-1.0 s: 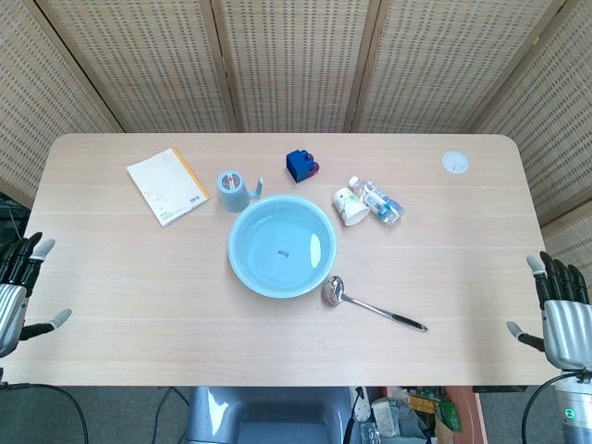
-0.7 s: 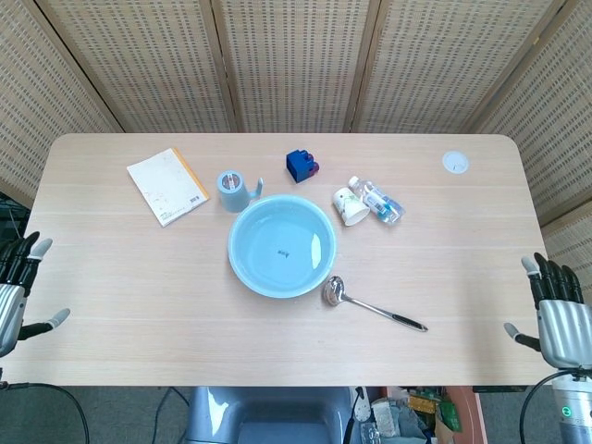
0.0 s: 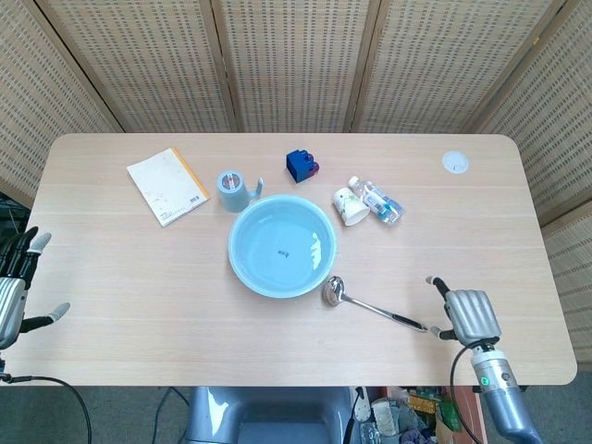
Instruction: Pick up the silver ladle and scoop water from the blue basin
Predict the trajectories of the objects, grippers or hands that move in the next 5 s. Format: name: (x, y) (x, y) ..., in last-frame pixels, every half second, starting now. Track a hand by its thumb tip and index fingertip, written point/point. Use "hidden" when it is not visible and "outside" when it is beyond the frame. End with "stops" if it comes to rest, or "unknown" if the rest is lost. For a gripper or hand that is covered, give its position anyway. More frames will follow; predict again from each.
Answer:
silver ladle: (369, 304) (369, 304) (369, 304) (369, 304) (369, 305) (370, 308) (370, 314) (370, 327) (376, 328) (357, 294) (332, 255)
left robot hand: (68, 304)/(49, 234) (67, 304)/(47, 233) (67, 303)/(47, 233) (66, 302)/(45, 232) (65, 302)/(44, 232) (66, 302)/(45, 232) (68, 302)/(47, 232) (69, 303)/(49, 233) (71, 303)/(51, 234) (74, 301)/(56, 232) (79, 299)/(64, 230)
right robot hand: (432, 329)/(428, 279) (407, 329)/(403, 297) (399, 329)/(395, 306) (397, 327)/(394, 311) (398, 325)/(395, 312) (402, 324)/(397, 314) (403, 325)/(399, 315) (406, 327)/(402, 319) (413, 324)/(410, 317) (399, 293)/(397, 287) (376, 255)/(373, 246)

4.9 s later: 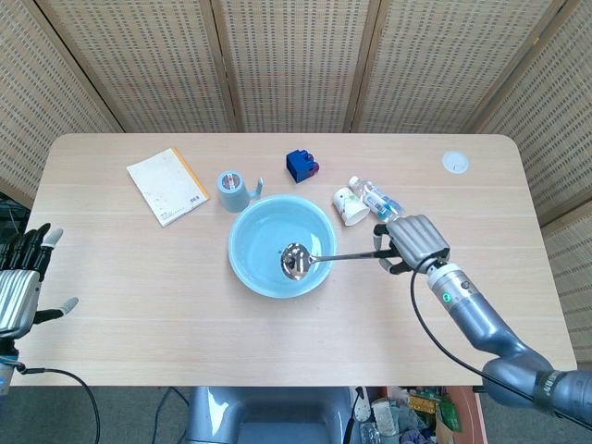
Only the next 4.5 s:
silver ladle: (336, 258) (315, 235) (312, 228) (315, 218) (313, 226) (307, 244) (309, 247) (314, 238) (316, 229) (317, 224)
left robot hand: (77, 300)/(61, 230) (87, 296)/(76, 228) (81, 297)/(68, 228) (78, 298)/(63, 229) stops
right robot hand: (380, 258)/(377, 250) (352, 237)/(348, 229) (345, 229)/(341, 220) (343, 220)/(338, 211) (339, 223)/(334, 216) (332, 238)/(327, 231) (338, 245)/(334, 237) (346, 239)/(342, 231) (349, 229)/(344, 221) (351, 223)/(345, 215)

